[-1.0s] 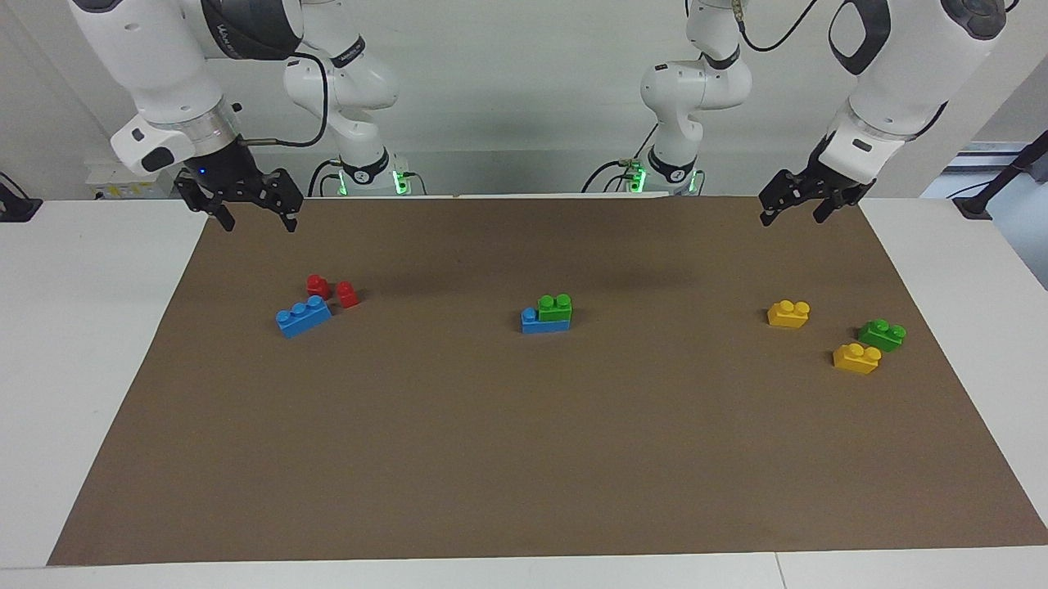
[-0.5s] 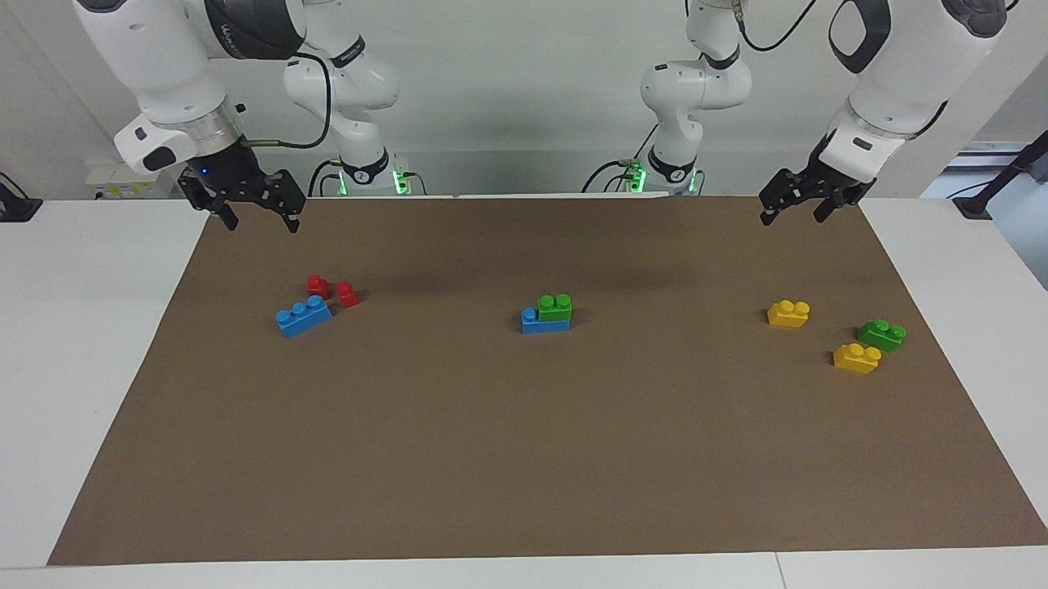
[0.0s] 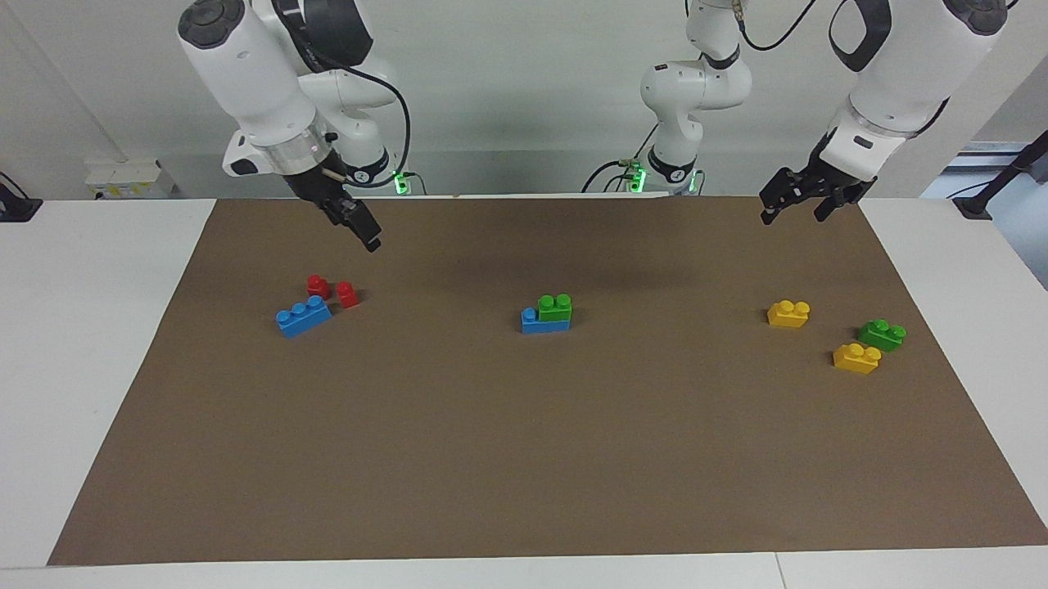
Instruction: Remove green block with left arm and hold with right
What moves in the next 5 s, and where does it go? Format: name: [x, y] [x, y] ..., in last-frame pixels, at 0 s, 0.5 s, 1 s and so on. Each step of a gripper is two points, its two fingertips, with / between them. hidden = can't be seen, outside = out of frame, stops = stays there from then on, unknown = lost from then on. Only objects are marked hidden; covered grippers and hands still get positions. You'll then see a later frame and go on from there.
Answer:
robot's left gripper: [770, 220]/[819, 217] [764, 245]/[802, 227] [702, 267]/[716, 235] [644, 268]/[642, 232] [593, 277]/[582, 244] [579, 299]/[563, 268] [577, 311]/[560, 280] [574, 323]/[557, 292] [569, 330]/[552, 299] [561, 327]/[556, 315] [567, 319]/[561, 307]
robot's right gripper: [340, 223]/[373, 247] [431, 250]/[439, 290] [485, 272]/[488, 313] [511, 285]/[514, 322] [525, 295]/[529, 331] [527, 305]/[531, 340] [528, 313]/[530, 342] [531, 324]/[532, 337] stops

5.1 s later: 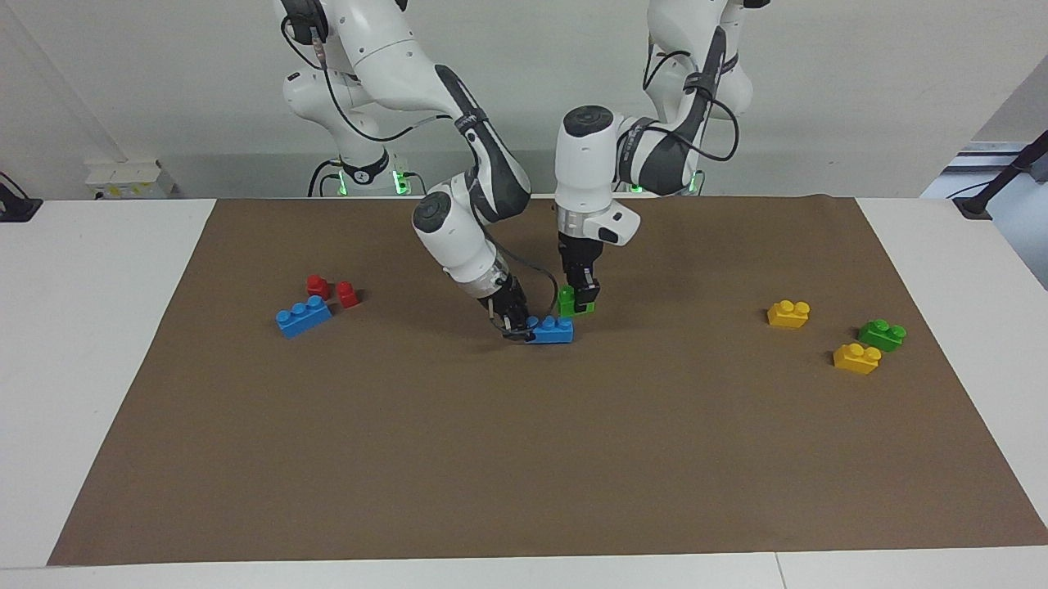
green block: [576, 301] [651, 286] [719, 295] [761, 320] [772, 361] [773, 370] stops
long blue block: [550, 330] [480, 337] [384, 337] [348, 339] stops
robot's left gripper: [580, 312]/[574, 300] [657, 300]/[653, 286] [744, 305]/[743, 291] [771, 346]/[773, 332] [774, 376]/[777, 362] [775, 385]/[778, 369] [790, 395]/[798, 361] [812, 348]/[838, 321] [807, 260]/[853, 247] [785, 219]/[835, 213] [780, 213]/[831, 210]
robot's right gripper: [531, 326]/[531, 339] [458, 336]/[460, 350] [327, 338]/[328, 352] [337, 340]/[338, 354] [334, 335]/[335, 362] [306, 304]/[320, 337] [246, 248]/[292, 259] [213, 216]/[270, 219] [215, 223]/[272, 224] [207, 225]/[266, 227] [206, 225]/[265, 227]

